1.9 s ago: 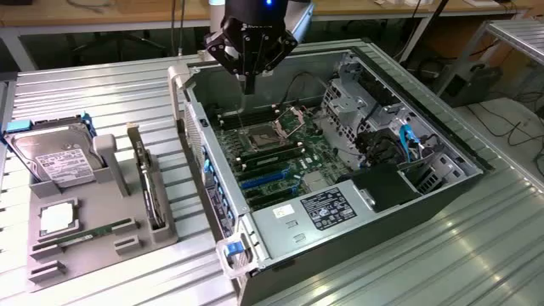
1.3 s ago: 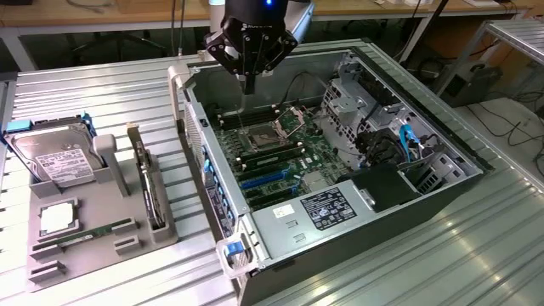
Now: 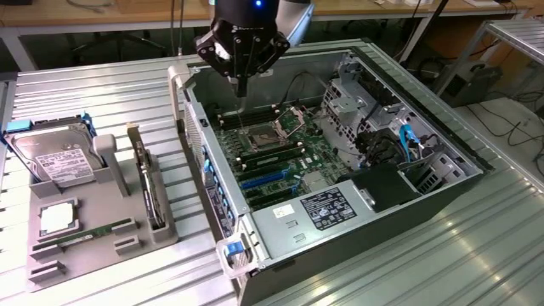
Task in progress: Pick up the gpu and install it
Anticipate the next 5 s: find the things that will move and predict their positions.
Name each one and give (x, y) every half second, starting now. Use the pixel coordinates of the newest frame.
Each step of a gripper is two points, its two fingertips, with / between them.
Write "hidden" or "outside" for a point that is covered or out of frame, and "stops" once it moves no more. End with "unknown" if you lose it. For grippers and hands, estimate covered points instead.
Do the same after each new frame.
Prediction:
gripper: (242, 94)/(242, 94) (227, 100)/(227, 100) (205, 110)/(204, 110) (184, 116)/(183, 116) (161, 126)/(160, 126) (146, 133)/(145, 133) (146, 133)/(145, 133) (146, 133)/(145, 133) (146, 133)/(145, 133) (154, 132)/(136, 135) (154, 134)/(133, 138)

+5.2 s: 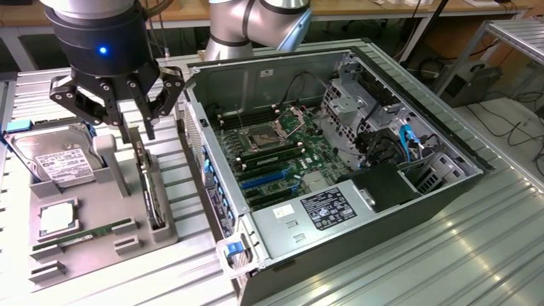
gripper: (152, 137)/(131, 140) (147, 143)/(127, 147) (147, 148)/(127, 152) (148, 153)/(128, 157) (149, 158)/(130, 162) (152, 168)/(134, 172) (154, 180)/(137, 184) (155, 182)/(138, 186) stops

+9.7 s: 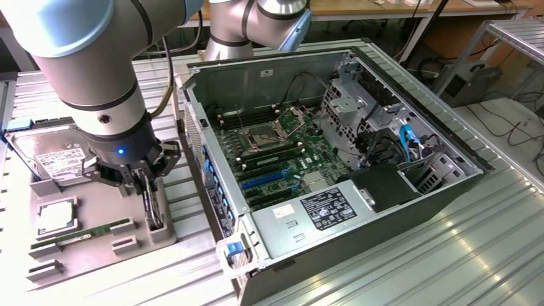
graphics card: (146, 181) (146, 181) (146, 178) (145, 173) (142, 164) (140, 155) (138, 146) (140, 136) (147, 122) (154, 108) (173, 103)
gripper: (154, 189)/(143, 192) (153, 188)/(143, 191) (153, 186)/(142, 189) (151, 182)/(141, 185) (149, 174)/(138, 177) (146, 164)/(135, 168) (143, 146)/(130, 149) (145, 133)/(132, 136) (150, 122)/(137, 125) (162, 106)/(147, 108) (179, 96)/(164, 98)

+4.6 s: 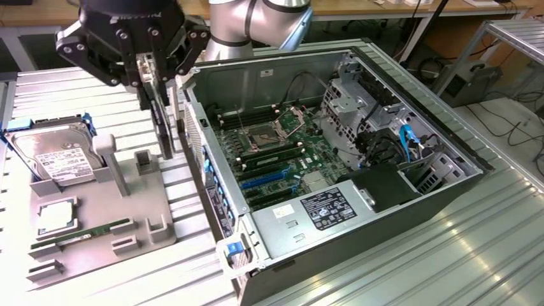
graphics card: (156, 105) (178, 103) (200, 100) (222, 98) (244, 95) (260, 95) (272, 95) (283, 95) (295, 96) (300, 96) (300, 96)
gripper: (164, 103)/(149, 106) (184, 94)/(170, 96) (209, 89)/(196, 91) (231, 86)/(218, 88) (250, 86)/(239, 88) (269, 87)/(258, 89) (289, 90)/(279, 92) (302, 93)/(293, 95) (308, 96)/(299, 97) stops

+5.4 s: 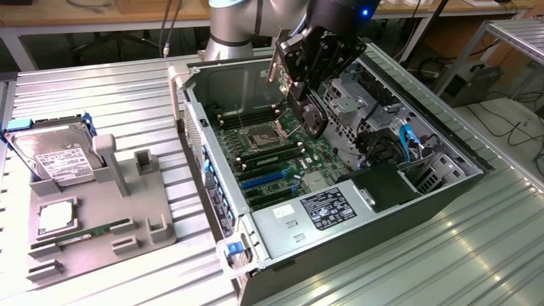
graphics card: (300, 96) (299, 97) (299, 97) (298, 98) (297, 98) (296, 99) (295, 100) (294, 101) (293, 103) stops
gripper: (308, 96)/(299, 97) (308, 96)/(299, 98) (307, 96)/(299, 99) (306, 97)/(299, 100) (305, 97)/(299, 102) (305, 98)/(300, 103) (304, 98)/(300, 104) (303, 99)/(300, 105) stops

